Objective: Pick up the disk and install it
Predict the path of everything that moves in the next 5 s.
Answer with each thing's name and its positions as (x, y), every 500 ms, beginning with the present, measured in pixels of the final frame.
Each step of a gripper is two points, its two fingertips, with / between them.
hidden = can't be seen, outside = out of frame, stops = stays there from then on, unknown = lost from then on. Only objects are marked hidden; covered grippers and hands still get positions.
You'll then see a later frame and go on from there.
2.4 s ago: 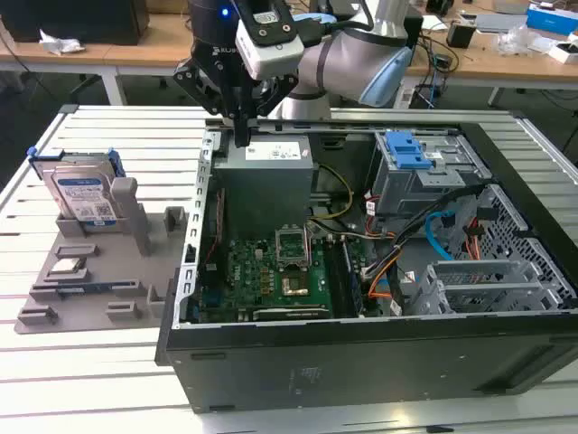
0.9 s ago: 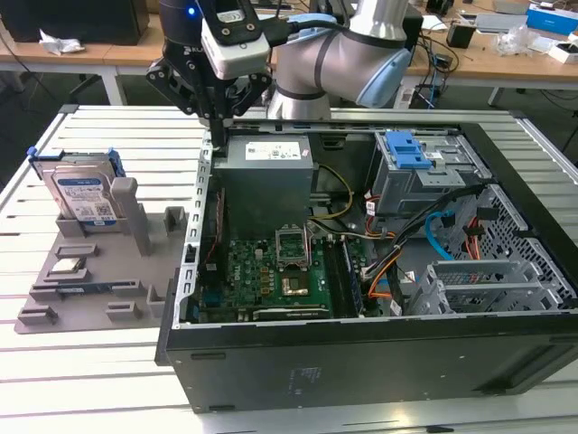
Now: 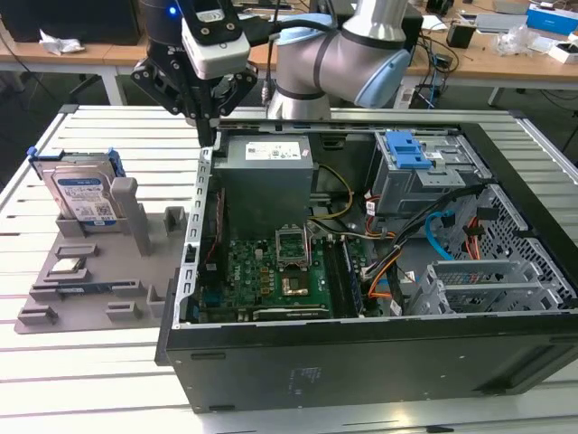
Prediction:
gripper: (218, 157)/(218, 157) (213, 157)/(213, 157) (206, 158)/(205, 158) (199, 158)/(199, 158) (192, 159)/(191, 159) (185, 159)/(185, 159) (179, 159)/(178, 159) (170, 160)/(170, 160) (164, 160)/(163, 160) (155, 161)/(155, 161) (147, 161)/(147, 161)

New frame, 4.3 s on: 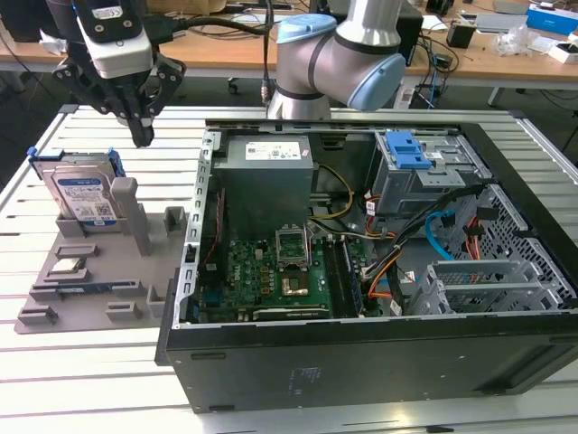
gripper: (159, 160)/(159, 160) (150, 161)/(150, 161) (142, 161)/(141, 161) (135, 162)/(135, 162) (129, 162)/(128, 162) (123, 163)/(122, 163) (116, 163)/(116, 163) (109, 163)/(108, 163) (103, 164)/(102, 164) (97, 164)/(96, 164) (90, 164)/(89, 164)

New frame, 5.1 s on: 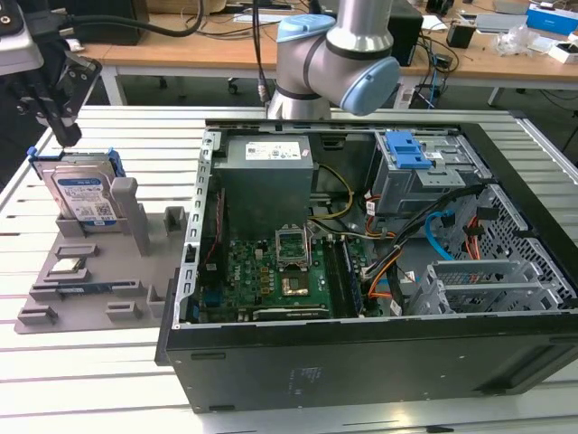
gripper: (88, 164)/(87, 164) (79, 165)/(79, 165) (73, 165)/(72, 165) (67, 166)/(66, 166) (59, 166)/(59, 166) (53, 166)/(52, 166) (44, 167)/(44, 167) (37, 167)/(37, 167) (31, 168)/(31, 168) (23, 168)/(22, 168) (17, 169)/(16, 169)

